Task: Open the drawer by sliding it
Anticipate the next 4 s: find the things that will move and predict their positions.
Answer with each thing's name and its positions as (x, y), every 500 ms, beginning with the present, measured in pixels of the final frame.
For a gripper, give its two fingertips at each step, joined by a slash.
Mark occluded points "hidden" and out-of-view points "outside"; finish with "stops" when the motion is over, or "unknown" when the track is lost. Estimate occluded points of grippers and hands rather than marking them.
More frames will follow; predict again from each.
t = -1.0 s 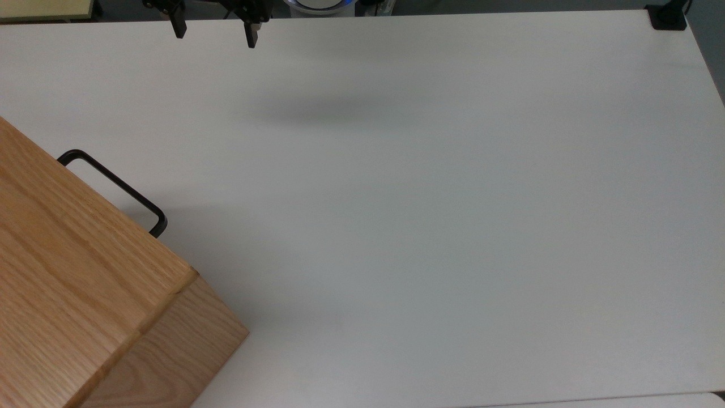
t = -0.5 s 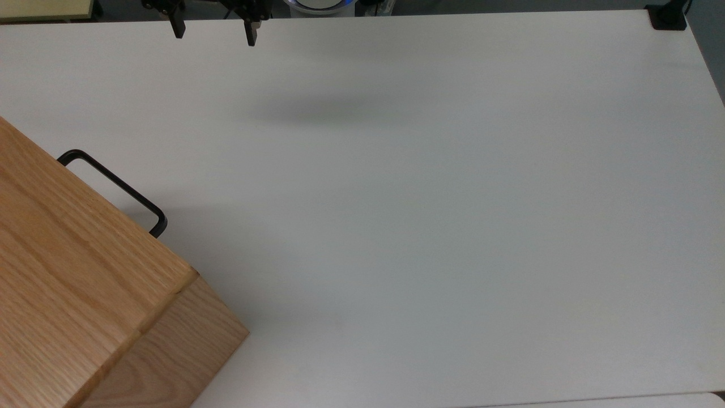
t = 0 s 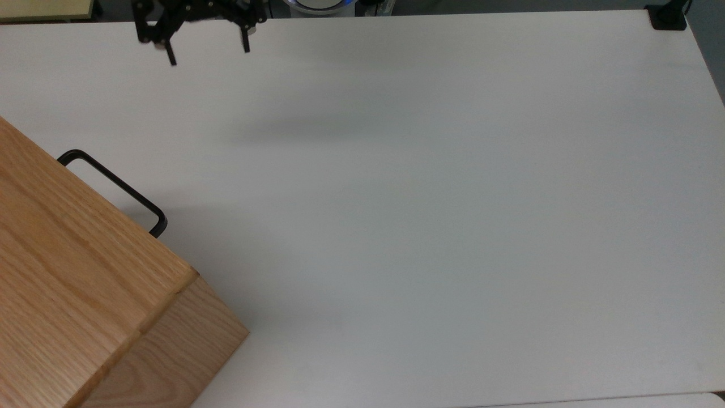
wooden drawer with black handle: (66, 249) (66, 249) (66, 249) (66, 249) (93, 225) (136, 184) (161, 160) stops
gripper: (177, 62)/(243, 52) (124, 135)/(188, 121) (102, 196)/(147, 186) (118, 197)/(128, 195) (128, 190)/(138, 187) (210, 120)/(219, 117) (263, 82)/(268, 80) (298, 36)/(325, 29) (278, 10)/(339, 20)

